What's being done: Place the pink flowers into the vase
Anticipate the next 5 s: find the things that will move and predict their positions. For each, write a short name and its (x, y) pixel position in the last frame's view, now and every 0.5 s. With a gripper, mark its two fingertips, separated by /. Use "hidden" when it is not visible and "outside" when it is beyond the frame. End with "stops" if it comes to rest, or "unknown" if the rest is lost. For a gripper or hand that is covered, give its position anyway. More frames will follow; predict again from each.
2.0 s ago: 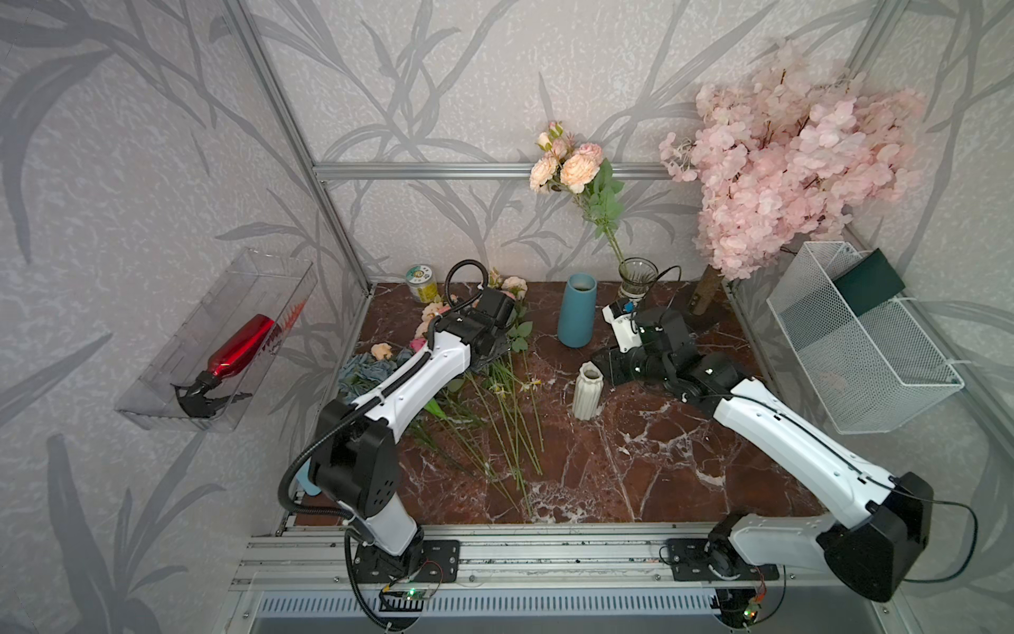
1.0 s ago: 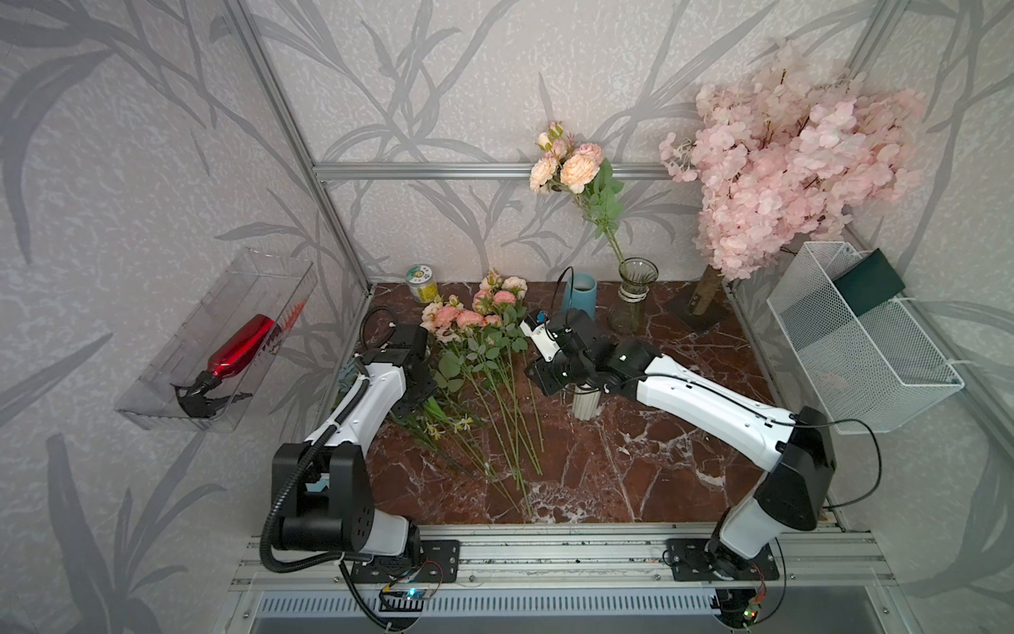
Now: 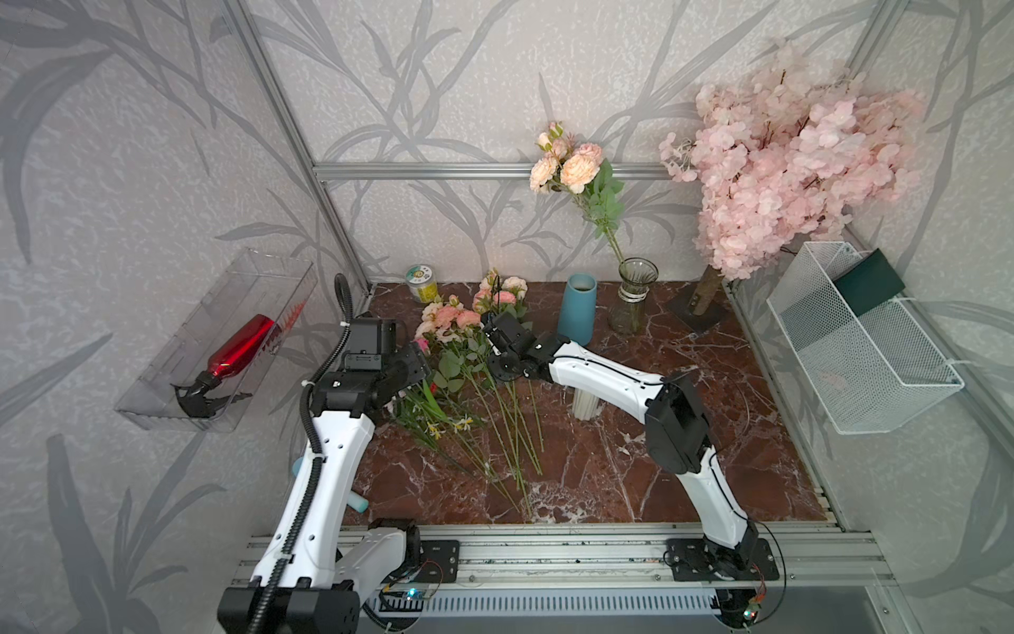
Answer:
coral pink rose stem: (474, 355) (474, 355) (474, 355) (476, 354) (476, 340) (473, 317) (477, 311) (488, 311) (485, 311) (474, 319) (479, 303)
left gripper: (429, 372)/(420, 361) (423, 376)/(414, 365) (420, 376)/(410, 365) (421, 376)/(412, 365) (421, 376)/(412, 365) (421, 374)/(411, 363) (426, 362)/(416, 350) (443, 331)/(435, 317) (457, 313)/(451, 300) (479, 307)/(472, 296) (483, 298)/(479, 292)
right gripper: (490, 376)/(501, 369) (477, 376)/(488, 369) (477, 374)/(485, 371) (482, 377)/(488, 375) (485, 365)/(490, 363) (488, 345)/(492, 341) (492, 336)/(497, 331) (501, 330)/(504, 326) (498, 331)/(502, 326) (493, 338)/(496, 333) (494, 350)/(496, 344)

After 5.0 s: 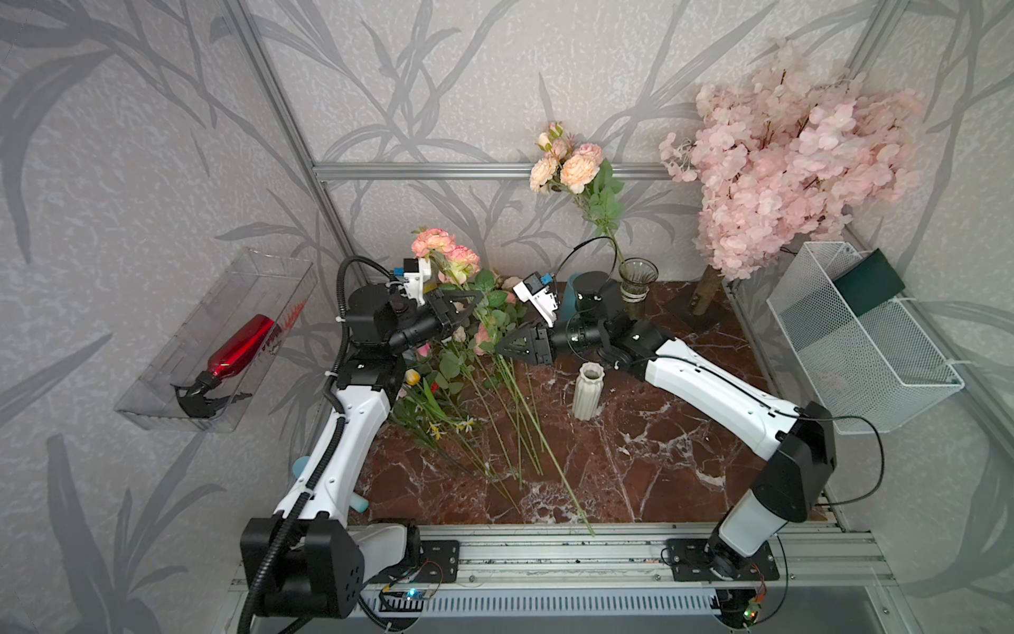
coral pink rose stem: (479, 303) (488, 311) (488, 313) (492, 314) (489, 311) (486, 304) (489, 280) (497, 237) (532, 160) (536, 137) (536, 131)
left gripper: (483, 298)/(479, 292) (497, 307)/(494, 301) (496, 307)/(493, 302) (496, 309)/(493, 304) (496, 311)/(493, 304) (496, 317)/(491, 306) (489, 330)/(482, 317) (478, 347)/(470, 333) stops
right gripper: (494, 350)/(496, 344) (496, 357)/(497, 349) (491, 360)/(493, 352) (488, 364)/(490, 357) (486, 360)/(487, 354) (486, 351)/(488, 347) (492, 325)/(495, 321) (503, 286)/(508, 281) (535, 256)/(540, 252) (551, 236)/(555, 233) (555, 229)/(560, 226)

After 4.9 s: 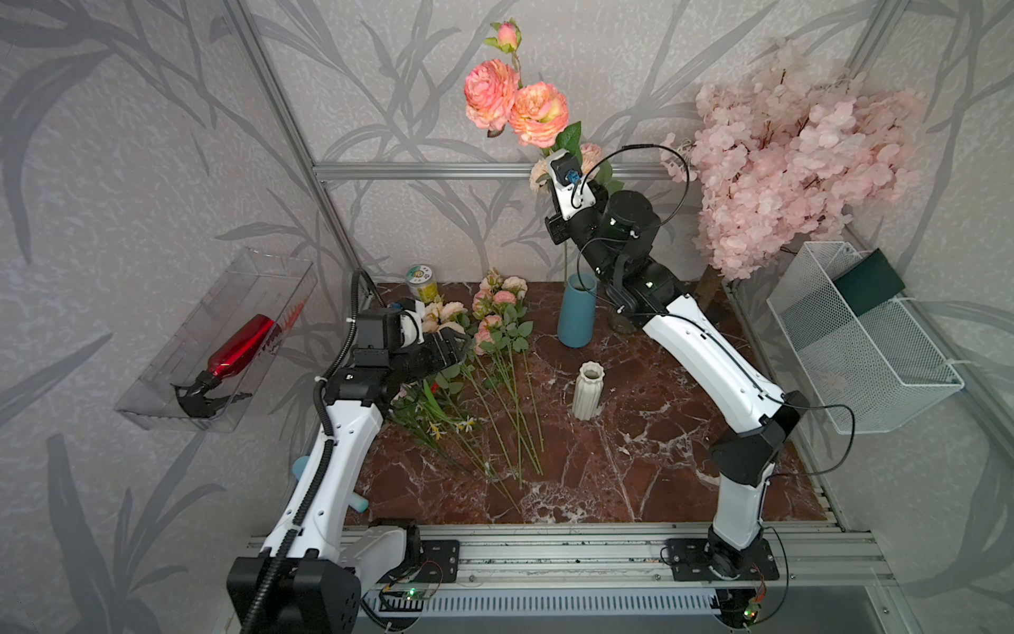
coral pink rose stem: (534, 135) (543, 114) (545, 116) (548, 150) (546, 185) (537, 194) stops
left gripper: (475, 347)/(467, 333) (474, 347)/(466, 333) (474, 347)/(466, 333) (474, 347)/(466, 333) (474, 347)/(466, 333) (475, 348)/(467, 334) (480, 352)/(471, 339) (501, 360)/(491, 351) (519, 359)/(505, 355) stops
right gripper: (553, 231)/(558, 228) (564, 220)/(569, 217) (567, 220)/(572, 217) (566, 238)/(571, 235) (562, 255)/(568, 251) (563, 263)/(573, 256) (600, 270)/(608, 260) (609, 317)/(617, 305) (609, 340)/(617, 329) stops

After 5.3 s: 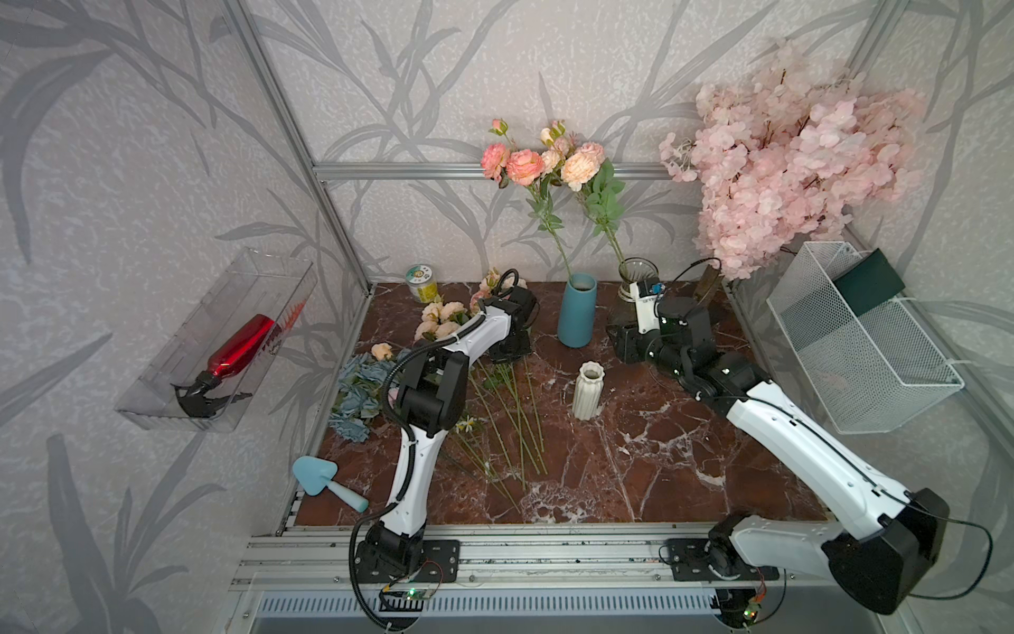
coral pink rose stem: (505, 336) (497, 319) (498, 292) (508, 278) (511, 276) (509, 274) (509, 275) (513, 270) (512, 261) (497, 255) (531, 186)
left gripper: (515, 358)/(510, 358) (507, 345)/(503, 344) (507, 326)/(503, 322) (516, 321)/(514, 316) (519, 323)/(518, 319) (518, 320)/(517, 315) (519, 321)/(517, 315) (517, 325)/(515, 317) (493, 335)/(488, 325) (445, 349)/(437, 338) (438, 352)/(430, 341)
right gripper: (607, 342)/(615, 331) (598, 341)/(605, 330) (570, 340)/(575, 330) (536, 339)/(540, 331) (518, 340)/(521, 334) (509, 349)/(512, 342) (509, 347)/(510, 343) (512, 343)/(514, 340) (513, 342)/(516, 339) (507, 349)/(510, 344) (536, 302)/(540, 298)

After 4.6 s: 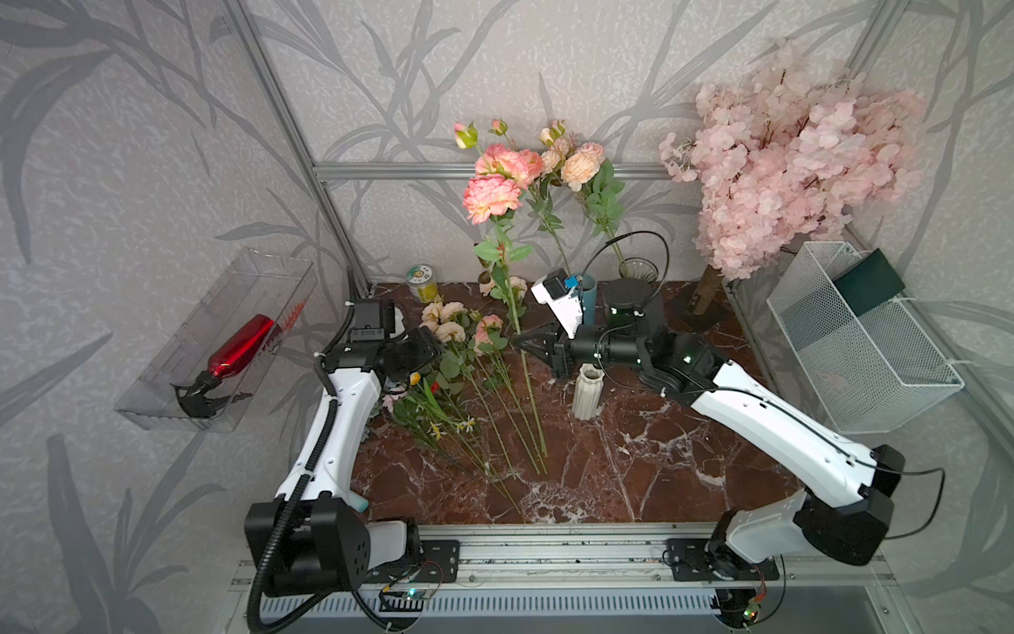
coral pink rose stem: (502, 244) (535, 177) (578, 110) (629, 92) (637, 102) (627, 124) (617, 161) (618, 181) stops
left gripper: (442, 349)/(434, 338) (438, 353)/(430, 342) (434, 357)/(426, 346) (434, 357)/(426, 346) (434, 357)/(426, 346) (434, 357)/(426, 346) (434, 357)/(426, 346) (434, 358)/(426, 346) (457, 355)/(448, 347) (495, 350)/(483, 346) (526, 344)/(512, 344)
right gripper: (512, 341)/(515, 336) (540, 296)/(544, 292) (571, 249)/(576, 246) (594, 228)/(599, 226) (595, 228)/(600, 227) (591, 235)/(596, 233) (587, 256)/(591, 255) (585, 274)/(592, 272) (597, 291)/(606, 287) (617, 313)/(626, 305) (634, 333)/(642, 322)

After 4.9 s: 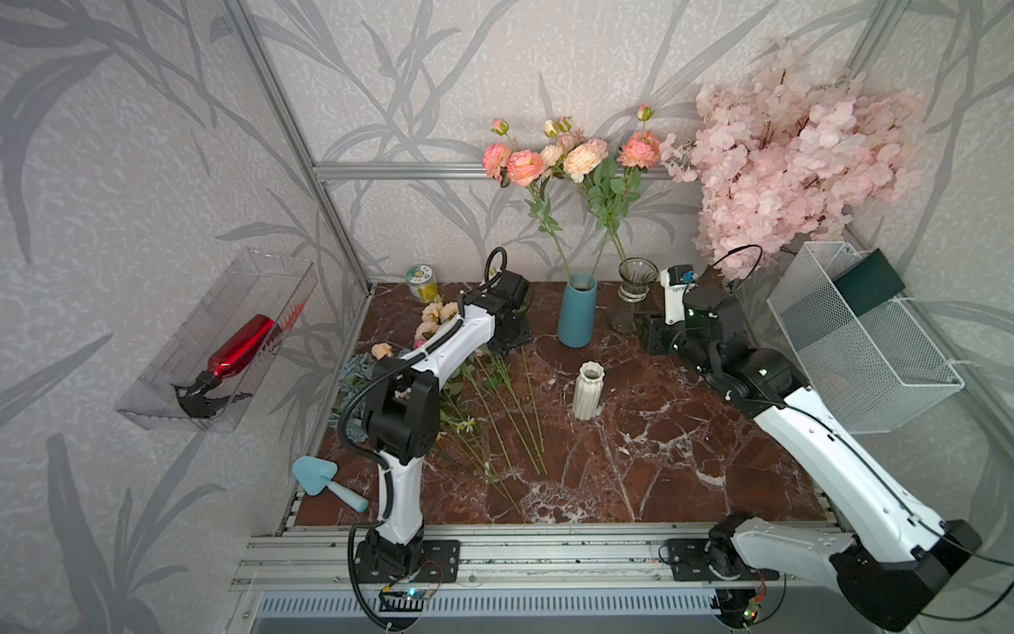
pale cream rose stem: (515, 322) (515, 322) (515, 322) (513, 322) (512, 314) (491, 299) (463, 284) (456, 289) (456, 296) (469, 284) (480, 277)
left gripper: (526, 346)/(512, 346) (527, 340)/(513, 340) (527, 337)/(514, 337) (524, 339)/(517, 339) (523, 333)/(518, 333) (504, 334)/(499, 333) (477, 337)/(473, 336) (470, 336)/(466, 333) (469, 332)/(465, 328) (481, 321)/(478, 316) (493, 314)/(490, 309)
right gripper: (634, 331)/(642, 320) (635, 340)/(642, 328) (633, 346)/(640, 333) (630, 346)/(636, 333) (625, 350)/(632, 338) (615, 353)/(621, 341) (601, 355)/(608, 343) (576, 358)/(582, 347) (547, 361)/(552, 351) (521, 355)/(525, 346) (499, 347)/(502, 339)

